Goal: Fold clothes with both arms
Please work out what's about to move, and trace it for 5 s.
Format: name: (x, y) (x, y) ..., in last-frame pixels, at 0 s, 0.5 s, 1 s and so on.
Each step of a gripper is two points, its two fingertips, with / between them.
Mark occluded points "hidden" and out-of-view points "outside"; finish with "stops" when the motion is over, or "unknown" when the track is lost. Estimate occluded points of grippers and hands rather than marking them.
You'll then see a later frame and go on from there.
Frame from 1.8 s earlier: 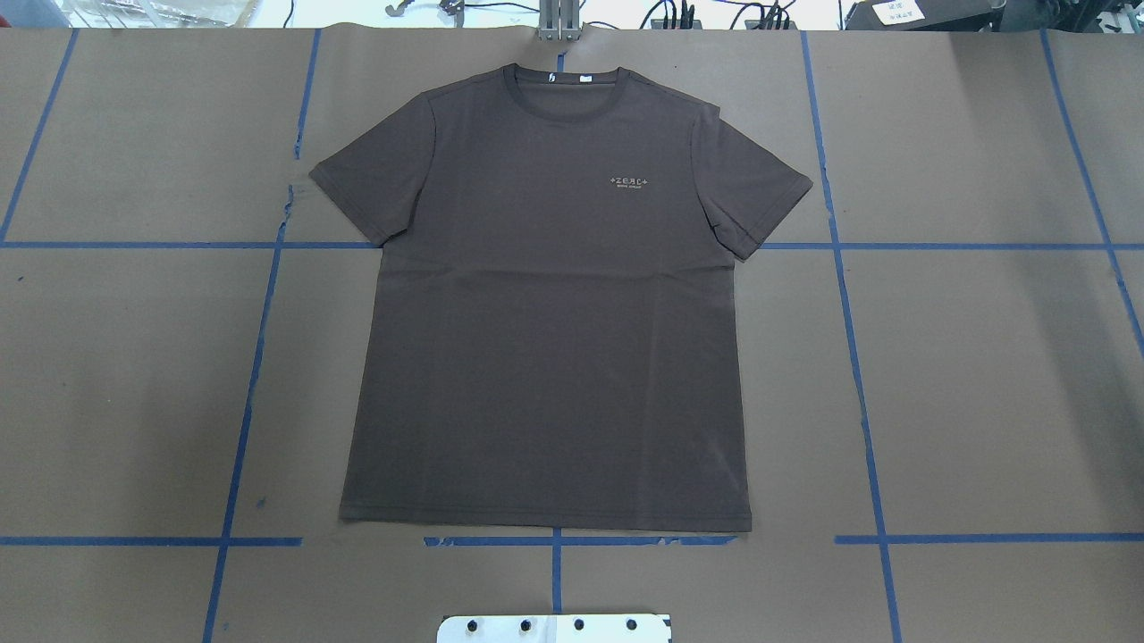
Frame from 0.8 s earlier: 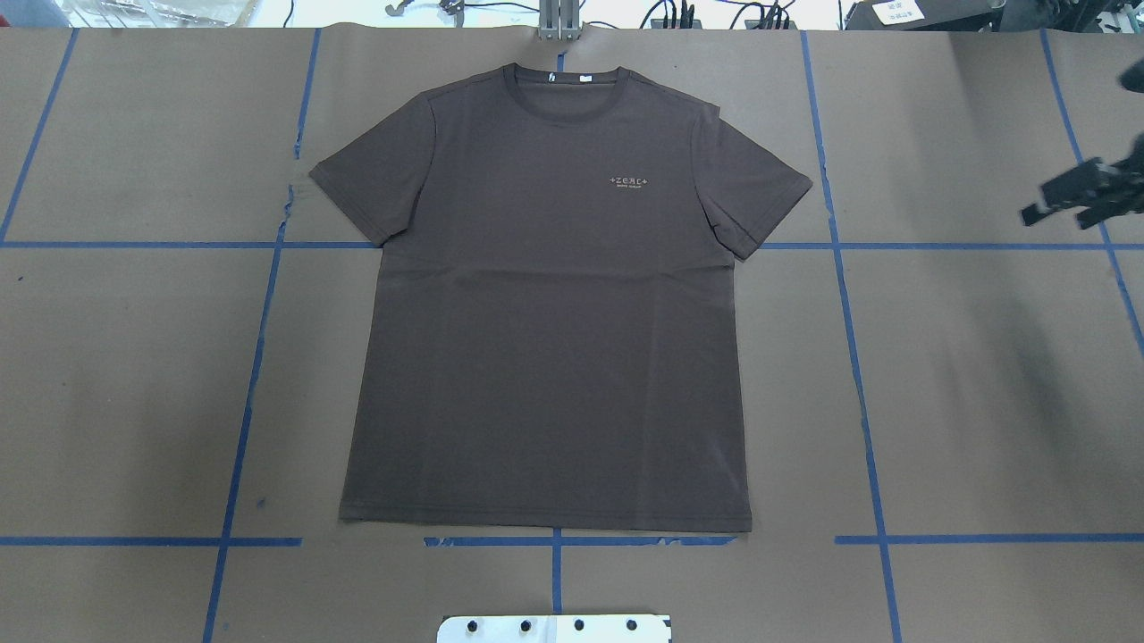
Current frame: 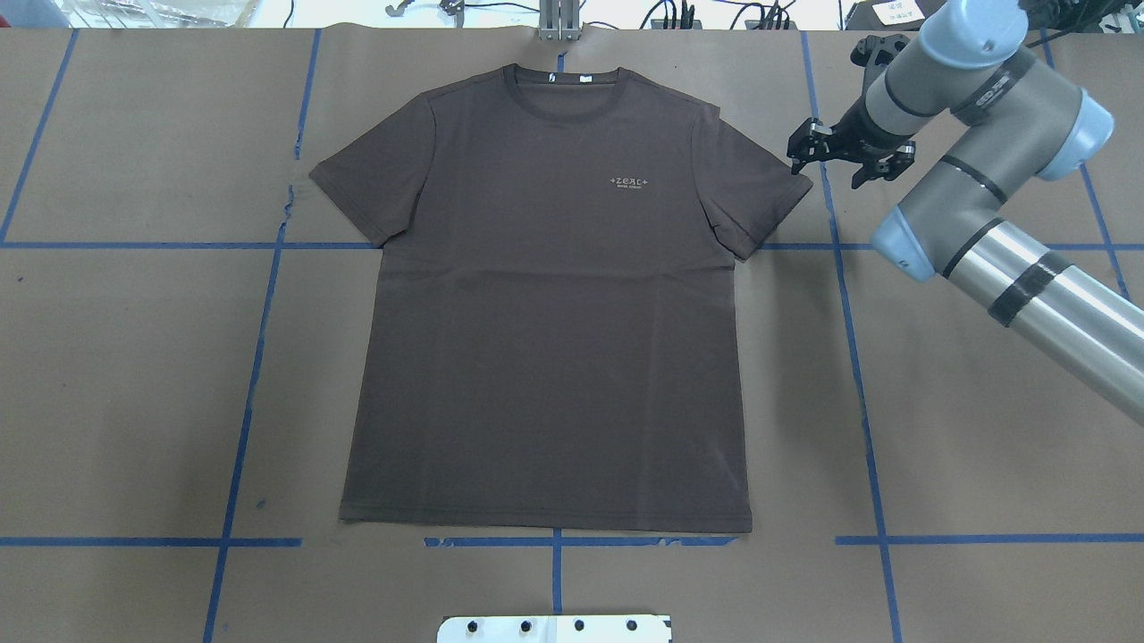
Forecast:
robot's left gripper: outside outside outside outside outside outside outside outside outside (77, 163)/(135, 168) (223, 140)/(286, 137)
robot's right gripper: (797, 172)/(851, 185) (794, 172)/(833, 185) (793, 182)/(828, 192) (801, 188)/(821, 194) (806, 189)/(814, 192) (791, 177)/(792, 178) (702, 163)/(703, 163) (663, 150)/(664, 151) (643, 140)/(669, 152) (704, 119)/(759, 150) (776, 111)/(831, 146)

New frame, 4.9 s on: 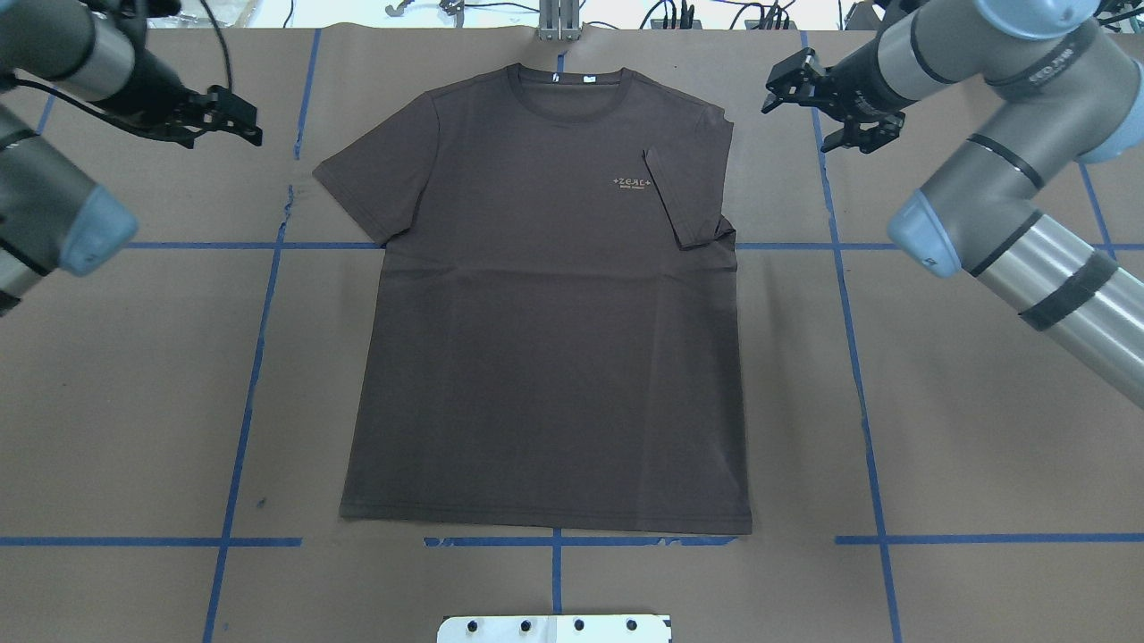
robot's left gripper: (201, 142)/(264, 140) (289, 158)/(343, 153) (312, 165)/(357, 162) (312, 172)/(353, 169) (319, 174)/(346, 172) (358, 159)/(360, 159) (400, 162)/(402, 162) (429, 152)/(431, 152) (432, 147)/(434, 147) (450, 193)/(488, 179) (427, 262)/(482, 243)
robot's right gripper: (767, 110)/(822, 146) (788, 114)/(843, 150) (798, 123)/(852, 158) (802, 128)/(856, 163) (801, 128)/(855, 163) (799, 132)/(854, 166) (798, 139)/(852, 173) (793, 156)/(847, 187) (790, 159)/(844, 190) (753, 194)/(810, 221) (723, 335)/(785, 360)

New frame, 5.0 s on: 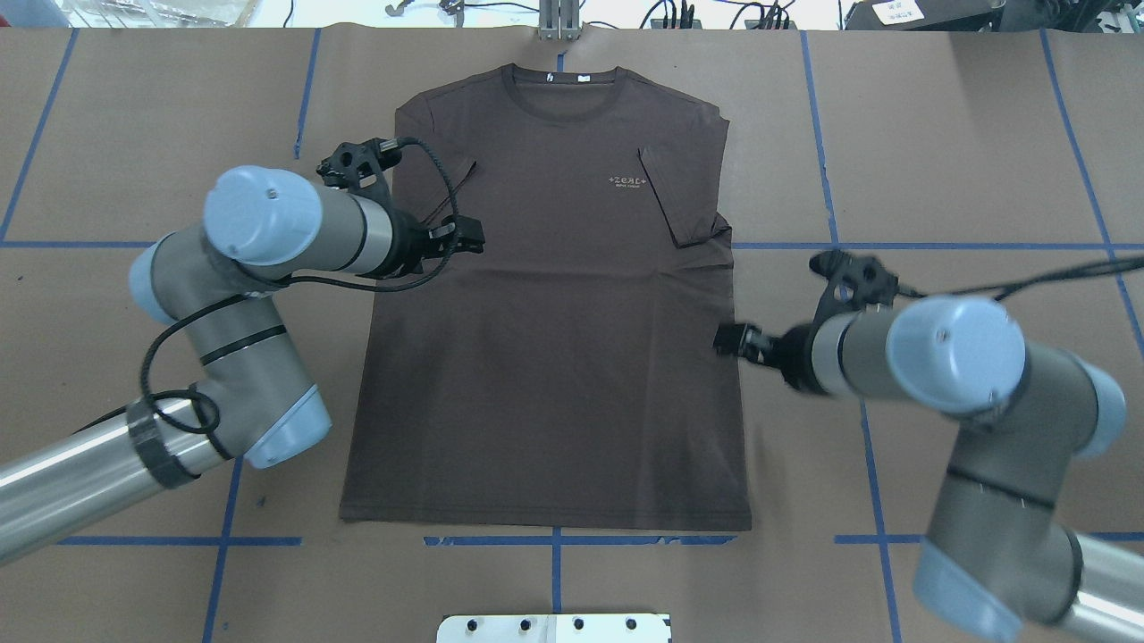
robot's left gripper: (425, 264)/(480, 245) (406, 282)/(461, 264) (400, 284)/(455, 265) (400, 285)/(455, 265) (400, 285)/(455, 264) (399, 284)/(454, 263) (398, 315)/(454, 289) (369, 424)/(427, 394) (341, 478)/(395, 450) (323, 498)/(373, 473) (330, 514)/(373, 494)
robot's right gripper: (723, 344)/(786, 369) (716, 480)/(780, 511) (738, 528)/(782, 554) (733, 523)/(772, 547) (746, 517)/(763, 528) (740, 522)/(741, 523) (740, 517)/(740, 518) (751, 513)/(752, 513) stops

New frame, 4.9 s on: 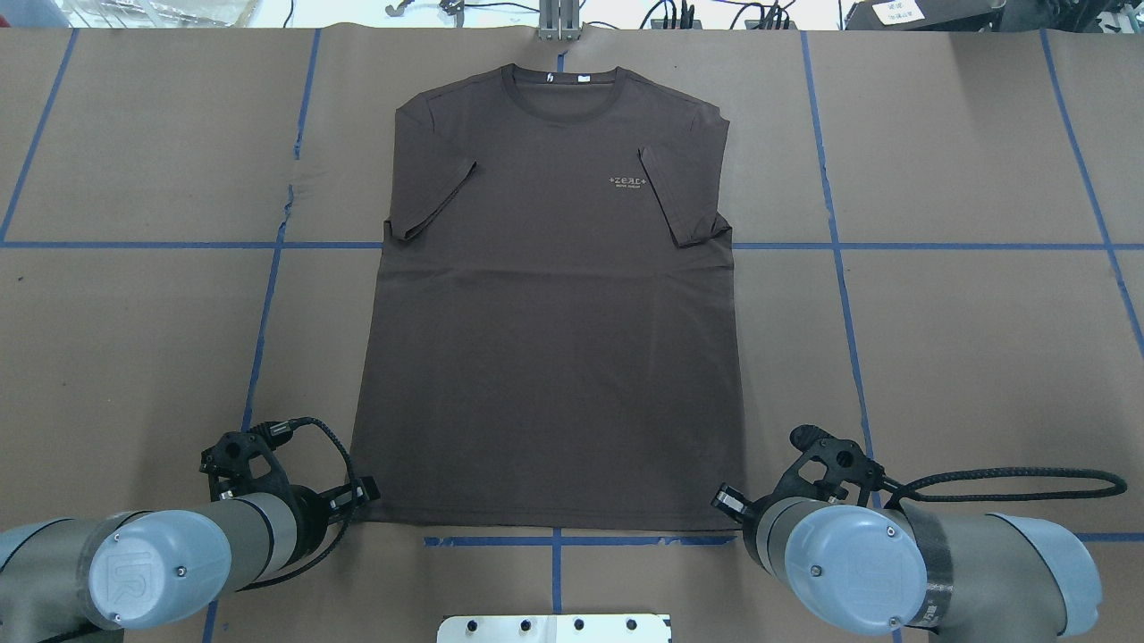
dark brown t-shirt: (554, 311) (554, 311) (560, 343) (565, 366) (567, 341) (568, 315) (567, 281) (567, 269) stops
robot's left gripper: (328, 512)/(374, 491) (336, 514)/(372, 497) (367, 514)/(368, 513) (390, 613)/(391, 612) (398, 587)/(399, 586) (393, 362)/(393, 362) (380, 225)/(381, 225) (400, 189)/(401, 189) (395, 185)/(396, 185) (383, 190)/(401, 182) (387, 194)/(418, 180)
robot's right gripper: (754, 520)/(754, 521) (757, 521)/(757, 521) (756, 527)/(757, 528) (787, 604)/(787, 605) (788, 551)/(789, 552) (740, 346)/(741, 346) (744, 225)/(745, 226) (737, 181)/(737, 181) (737, 169)/(738, 169) (728, 163)/(735, 166) (716, 193)/(745, 207)

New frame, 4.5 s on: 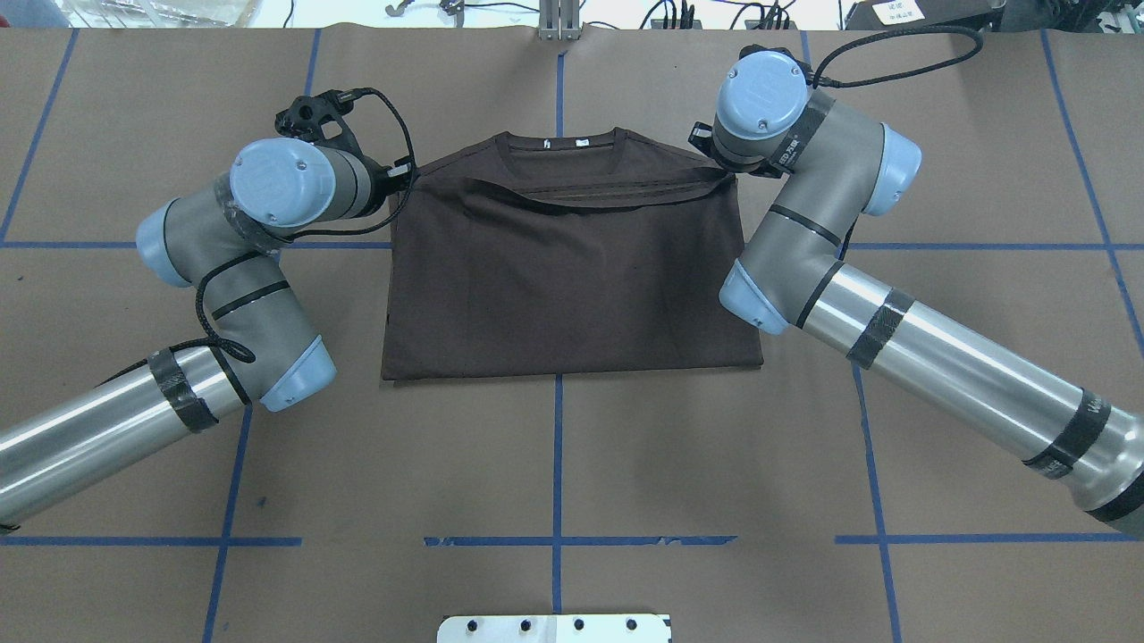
robot's left gripper: (384, 190)/(400, 183) (385, 193)/(416, 180) (404, 196)/(434, 182) (410, 194)/(440, 178) (408, 196)/(437, 180) (407, 197)/(436, 180) (406, 196)/(435, 180) stops
robot's right gripper: (730, 164)/(735, 166) (717, 185)/(743, 197) (710, 289)/(753, 316) (719, 306)/(759, 333) (731, 315)/(770, 341) (742, 340)/(782, 366) (740, 355)/(776, 378) (740, 356)/(769, 374) (743, 353)/(769, 369) (756, 359)/(757, 359) (758, 364)/(759, 364)

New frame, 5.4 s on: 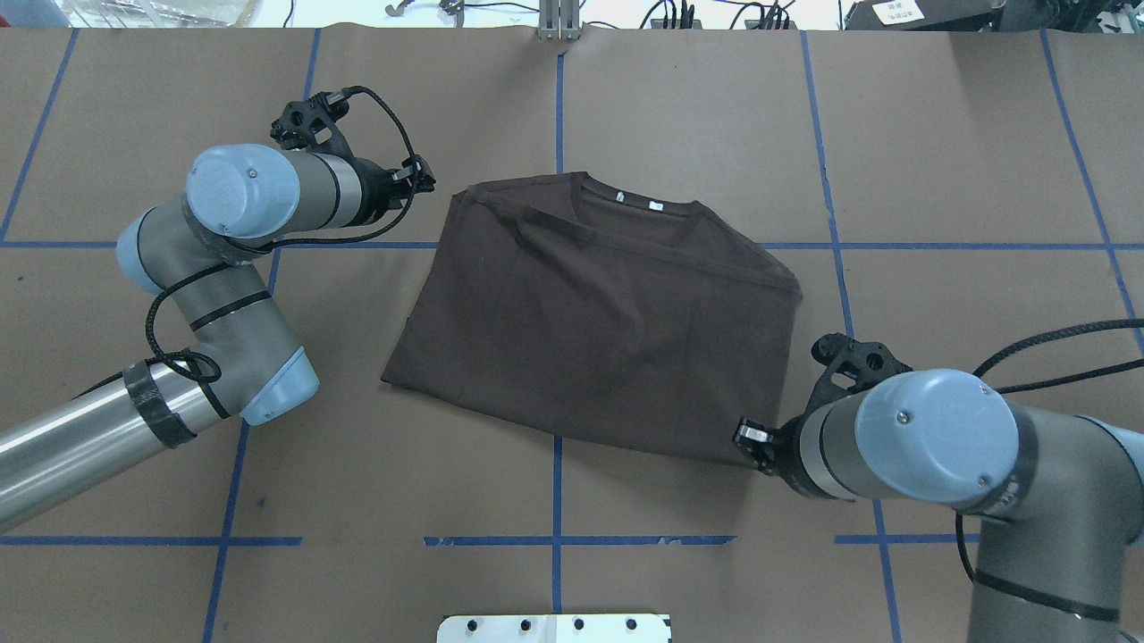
dark brown t-shirt: (601, 318) (660, 443) (667, 457) (667, 457) (667, 457) (667, 457) (667, 457) (657, 452) (623, 434) (582, 393) (529, 310)
robot's left gripper: (400, 201)/(429, 184) (401, 238)/(433, 219) (411, 320)/(447, 290) (409, 418)/(450, 387) (418, 458)/(463, 427) (423, 474)/(469, 444) (428, 465)/(462, 443) (437, 450)/(449, 442) (432, 415)/(433, 414) (399, 260)/(401, 259) (422, 123)/(424, 123)
robot's right gripper: (767, 468)/(768, 468) outside (768, 557)/(826, 580) (751, 378)/(828, 423) (742, 324)/(817, 369) (743, 312)/(817, 355) (744, 312)/(818, 354) (745, 312)/(819, 354) (742, 312)/(814, 352) (719, 297)/(789, 337) (696, 281)/(762, 325)

